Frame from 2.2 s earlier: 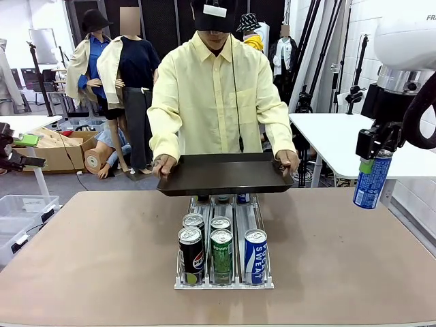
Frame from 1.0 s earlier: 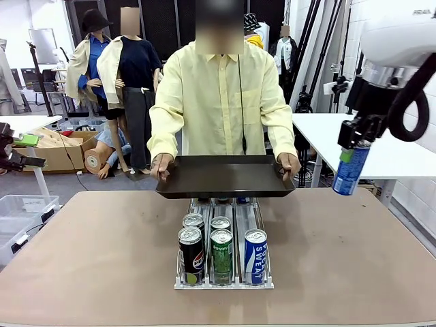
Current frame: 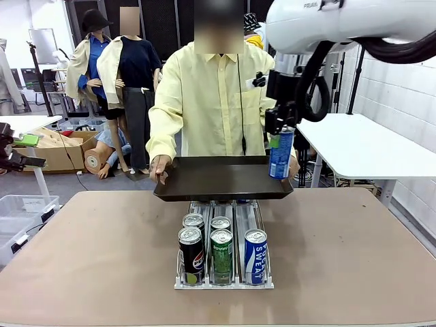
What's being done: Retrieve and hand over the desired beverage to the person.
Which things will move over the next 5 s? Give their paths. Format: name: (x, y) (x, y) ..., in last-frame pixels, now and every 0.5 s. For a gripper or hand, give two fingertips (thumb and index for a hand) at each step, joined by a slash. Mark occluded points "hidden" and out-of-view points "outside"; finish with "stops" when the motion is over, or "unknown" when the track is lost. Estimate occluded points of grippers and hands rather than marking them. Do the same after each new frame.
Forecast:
blue Pocari Sweat can: (281, 153) (263, 157) (249, 160) (249, 161) (249, 162) (248, 164) (247, 167) (247, 165) (247, 164) (247, 162) (246, 160)
robot's right gripper: (287, 140)/(274, 146) (261, 145)/(249, 150) (253, 148)/(242, 154) (255, 150)/(243, 156) (254, 151)/(243, 157) (254, 148)/(242, 153) (257, 139)/(239, 147) (259, 133)/(240, 141) (260, 133)/(241, 141) (260, 133)/(241, 141) (260, 129)/(240, 136)

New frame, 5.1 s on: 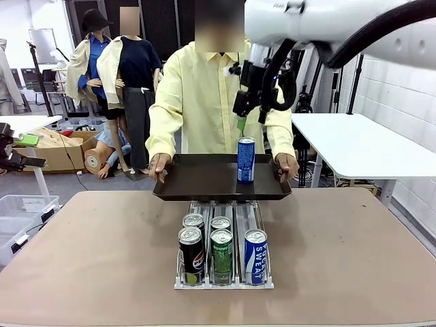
blue Pocari Sweat can: (246, 160) (247, 152) (245, 130) (243, 117) (244, 123) (240, 134) (236, 142) (238, 144) stops
black serving tray: (222, 177) (223, 169) (223, 147) (224, 132) (227, 136) (225, 145) (221, 152) stops
green soda can: (222, 183) (222, 183) (222, 183) (222, 183) (222, 183) (222, 183) (222, 183) (222, 183) (223, 171) (223, 152) (221, 127)
hand on the left: (158, 172)/(153, 178) (161, 163)/(155, 169) (163, 142)/(159, 148) (174, 127)/(170, 132) (184, 130)/(179, 137) (197, 137)/(188, 145) (221, 157)/(207, 166) (230, 176)/(213, 183) (231, 165)/(215, 174) (230, 144)/(215, 157) (226, 120)/(213, 133)
hand on the right: (285, 169)/(290, 177) (284, 160)/(291, 168) (281, 139)/(287, 148) (272, 127)/(280, 136) (270, 131)/(276, 138) (264, 142)/(269, 148) (260, 150)/(264, 156) (261, 151)/(265, 158) stops
robot's right gripper: (261, 125)/(241, 130) (293, 112)/(270, 111) (320, 119)/(301, 110) (338, 129)/(326, 112) (344, 136)/(339, 115) (347, 159)/(347, 135) (345, 166)/(347, 143) stops

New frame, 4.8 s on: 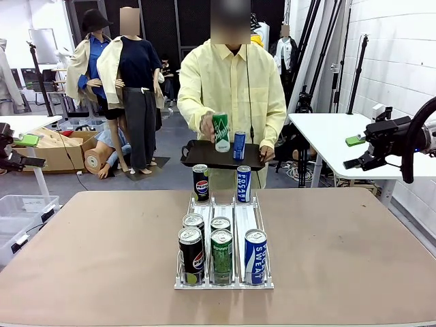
green soda can: (221, 132) (221, 119) (221, 117) (221, 117) (221, 120) (221, 135) (222, 161) (223, 181) (221, 184) stops
hand on the left: (225, 123)/(213, 138) (227, 114)/(213, 125) (227, 113)/(213, 123) (227, 113)/(213, 124) (227, 115)/(213, 126) (228, 129)/(214, 141) (230, 154)/(214, 165) (230, 174)/(215, 184) (230, 177)/(214, 187) (226, 166)/(213, 170) (190, 146)/(180, 154)

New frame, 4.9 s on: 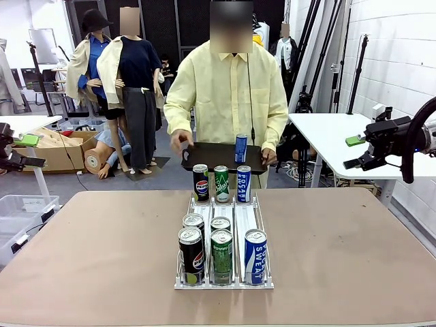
hand on the left: (192, 144)/(181, 153) (181, 153)/(176, 159) (177, 151)/(173, 158) (178, 150)/(174, 156) (179, 149)/(175, 155) (180, 149)/(175, 155) (181, 149)/(176, 155) outside outside outside outside
robot's left gripper: (38, 143)/(44, 162) (38, 143)/(44, 162) (38, 143)/(44, 162) (68, 149)/(71, 167) (126, 159)/(119, 176) (174, 173)/(155, 183) (203, 192)/(180, 196) (227, 216)/(199, 211) (231, 227)/(202, 219) stops

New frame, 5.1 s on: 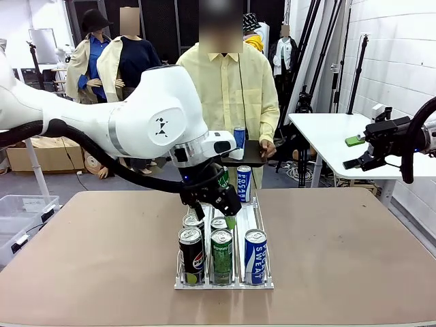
robot's left gripper: (231, 227)/(202, 219) (237, 235)/(207, 226) (240, 240)/(208, 230) (242, 243)/(209, 232) (240, 242)/(207, 232) (240, 243)/(207, 234) (239, 244)/(207, 235) (239, 247)/(207, 238) (239, 248)/(209, 240) (234, 250)/(214, 245) (234, 250)/(214, 245)

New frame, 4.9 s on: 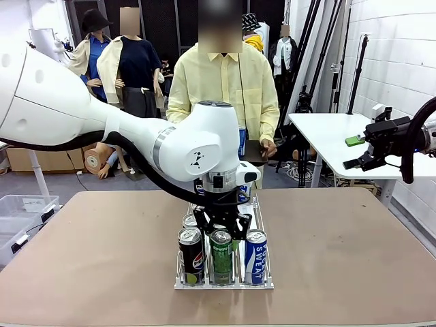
blue Pocari Sweat can: (240, 142) (240, 142) hidden hidden (240, 142) (241, 141) (242, 141) (243, 141) (242, 141) (240, 134) (245, 130)
black serving tray: (223, 153) (223, 153) (223, 153) (224, 153) (224, 153) (225, 153) (225, 153) (226, 153) (225, 152) (224, 145) (227, 144)
green soda can: (221, 257) (221, 257) (224, 244) (224, 222) (207, 188) (160, 180) (127, 181) (132, 184) stops
green soda can: (221, 242) (221, 242) (221, 243) (220, 250) (221, 257) stops
hand on the left: outside outside outside outside outside (182, 147)/(179, 153) (183, 147)/(180, 153) (183, 147)/(181, 153) (182, 146)/(179, 153) (178, 140)/(174, 146) (176, 140)/(172, 146)
hand on the right: (266, 148)/(269, 156) (266, 148)/(269, 156) (266, 148)/(269, 156) (266, 148)/(269, 156) (267, 148)/(270, 156) (268, 148)/(271, 156) (268, 148)/(272, 156) (269, 148)/(272, 156) (268, 147)/(271, 155) (267, 140)/(271, 147) (276, 138)/(281, 146)
robot's left gripper: (234, 251)/(214, 245) (234, 250)/(214, 245) (234, 248)/(215, 242) (241, 214)/(219, 209) (226, 182)/(204, 177) (171, 163)/(150, 157) (139, 171)/(120, 166) (144, 174)/(125, 169) stops

